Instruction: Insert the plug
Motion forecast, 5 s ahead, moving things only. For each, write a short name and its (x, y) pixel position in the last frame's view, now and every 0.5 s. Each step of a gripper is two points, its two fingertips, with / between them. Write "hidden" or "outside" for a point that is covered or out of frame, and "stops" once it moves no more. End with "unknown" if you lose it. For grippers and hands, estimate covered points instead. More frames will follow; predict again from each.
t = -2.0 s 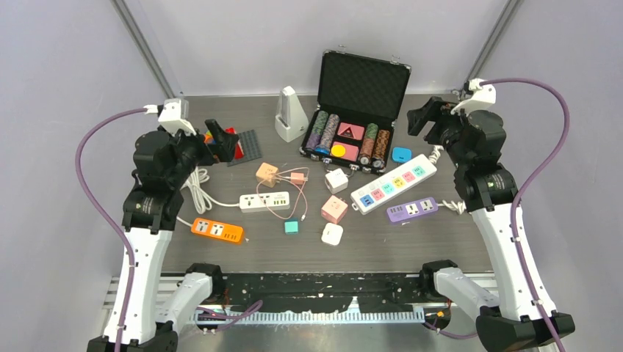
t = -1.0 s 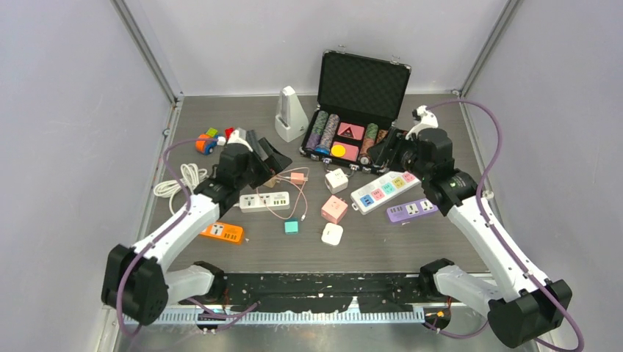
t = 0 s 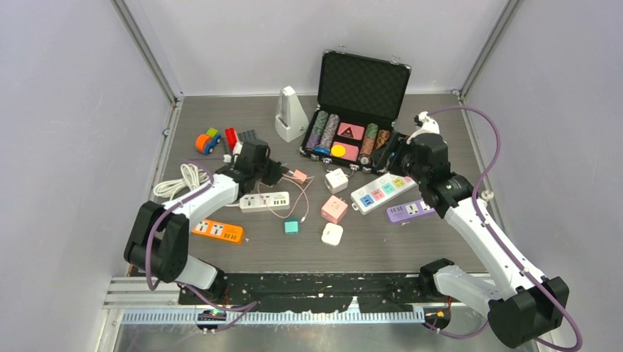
pink charger plug: (300, 176) (307, 140) (323, 175) (316, 188) (312, 194) (311, 196) (307, 185) (297, 169) (268, 184) (249, 190) (246, 192)
thin pink cable: (285, 195) (291, 190) (287, 186) (283, 195) (289, 205) (293, 226) (289, 224) (290, 211) (282, 220) (277, 223) (276, 224)
robot's left gripper: (286, 170)/(286, 169) (309, 146)/(310, 146) (314, 158)/(314, 158) (307, 166)/(307, 167) (306, 172)/(306, 173) (305, 175)/(305, 175) (298, 175)/(298, 178) (260, 183)/(269, 192) (205, 174)/(229, 181) stops
robot's right gripper: (372, 154)/(390, 158) (359, 153)/(379, 154) (330, 169)/(347, 158) (322, 188)/(328, 161) (315, 205)/(310, 175) (310, 208)/(305, 190) (305, 192)/(304, 182) (293, 173)/(295, 164) (262, 190)/(263, 182) (247, 198)/(248, 190) (244, 200)/(244, 192)

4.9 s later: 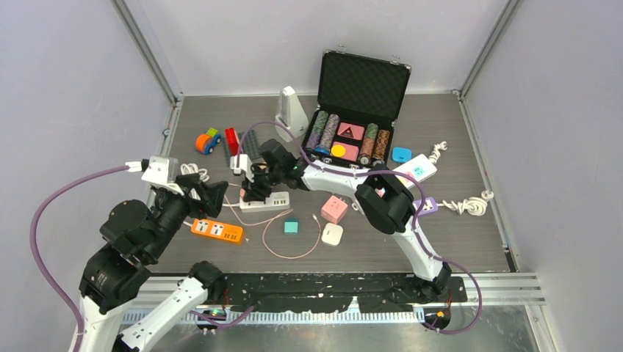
pink charger plug: (246, 193) (244, 190) (244, 190) (247, 193) (251, 199) stops
small white power strip: (265, 201) (265, 201) (265, 202) (267, 203) (270, 209) stops
robot's left gripper: (202, 175)/(227, 180) (202, 175)/(227, 180) (202, 175)/(228, 181) (202, 176)/(228, 181) (199, 176)/(226, 181) (198, 176)/(225, 181) (196, 177)/(225, 182) (199, 179)/(232, 185) (216, 189)/(246, 193) stops
robot's right gripper: (244, 201)/(244, 193) (241, 197)/(241, 190) (242, 198)/(242, 191) (247, 201)/(247, 194) (250, 205)/(251, 198) (250, 208)/(252, 200) (251, 208)/(255, 198) (258, 203)/(273, 182) (300, 243)/(311, 232) (289, 245)/(309, 230) (283, 239)/(305, 227)

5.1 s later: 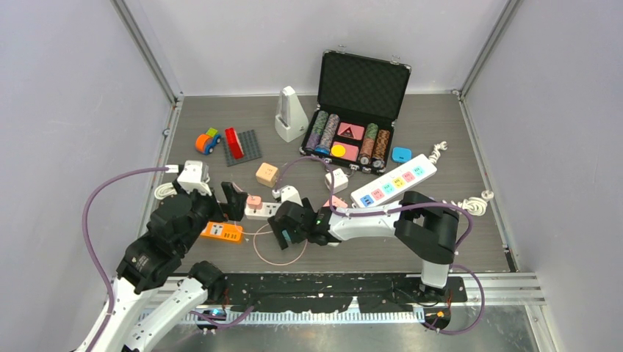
teal charger plug: (287, 236) hidden (299, 236) (291, 217) (286, 209) (284, 210) (281, 211) (278, 212) (277, 212) (278, 208) (280, 202)
robot's left gripper: (215, 190)/(246, 192) (214, 190)/(246, 192) (228, 193)/(257, 197) (270, 201)/(289, 200) (292, 201)/(296, 199) (292, 203)/(294, 200) (288, 203)/(288, 197) (287, 205)/(287, 199) (285, 208)/(286, 202) (282, 216)/(283, 191) (236, 211)/(247, 190)
robot's right gripper: (281, 239)/(303, 225) (285, 237)/(297, 226) (299, 241)/(307, 227) (291, 226)/(295, 208) (283, 216)/(287, 197) (288, 222)/(293, 188) (280, 218)/(282, 201) (276, 215)/(279, 201) (277, 216)/(278, 204) (279, 214)/(279, 206) (285, 202)/(287, 192)

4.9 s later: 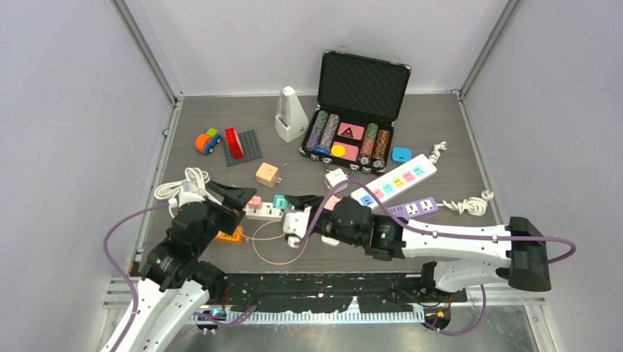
robot's left gripper: (244, 211)/(253, 189) (204, 202)/(224, 188) (198, 205)/(221, 191) stops
robot's right gripper: (283, 206)/(285, 196) (274, 207)/(275, 198) (272, 210)/(273, 201) (269, 206)/(269, 197) (270, 209)/(271, 200) (267, 206)/(268, 198) (268, 206)/(269, 197) (269, 206)/(270, 198) (274, 210)/(276, 202) (274, 210)/(275, 202) (276, 217)/(283, 196)

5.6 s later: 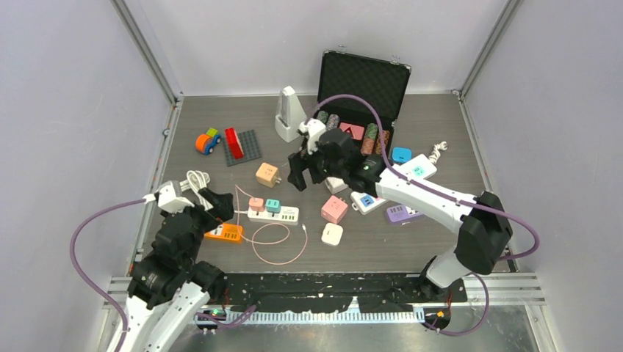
white square charger: (332, 234) (332, 234) (332, 234) (329, 237) (317, 235) (300, 230) (289, 229) hidden hidden hidden (272, 200)
robot's left gripper: (204, 206)/(229, 194) (219, 201)/(244, 193) (225, 202)/(251, 195) (224, 201)/(251, 194) (225, 201)/(251, 195) (266, 208)/(284, 213) (279, 217)/(292, 221) (284, 218)/(290, 219) (287, 218)/(288, 218) (279, 203)/(280, 203) (265, 189)/(265, 190)
robot's right gripper: (289, 180)/(310, 165) (322, 214)/(347, 203) (321, 239)/(341, 222) (321, 249)/(338, 229) (317, 251)/(330, 233) (297, 245)/(303, 219) (288, 242)/(292, 214) (286, 240)/(289, 213) (290, 238)/(295, 203) (289, 213)/(307, 186) (276, 205)/(288, 186)

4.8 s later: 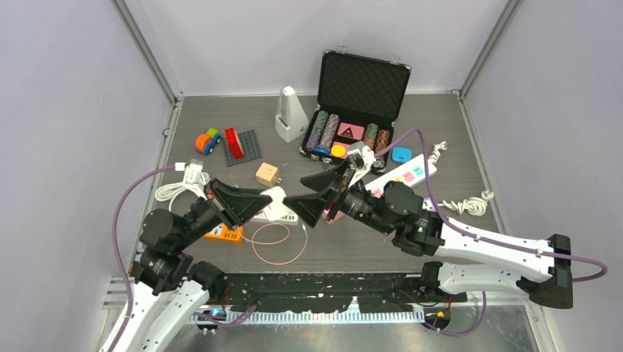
white square charger: (275, 203) (272, 197) (271, 193) (281, 189) (291, 186) (305, 181) (315, 177) (319, 175) (318, 176) (312, 179) (308, 181)
orange power strip: (217, 230) (217, 230) (217, 230) (217, 230) (217, 230) (217, 230) (217, 230) (216, 230) (216, 229) (225, 231) (233, 231)
robot's left gripper: (270, 193)/(270, 194) (265, 188)/(265, 188) (267, 187)/(267, 188) (266, 184)/(268, 190) (215, 193)/(238, 180) (210, 235)/(229, 216) (218, 241)/(235, 222) (213, 238)/(231, 218) (211, 240)/(228, 219) (224, 235)/(233, 226) (226, 244)/(245, 226)
robot's right gripper: (284, 199)/(300, 180) (268, 212)/(274, 197) (262, 206)/(264, 201) (262, 204)/(264, 201) (280, 194)/(283, 192) (301, 185)/(305, 183) (309, 184)/(313, 182) (312, 181)/(316, 180) (311, 183)/(316, 181) (309, 187)/(313, 185) (294, 196)/(298, 194)

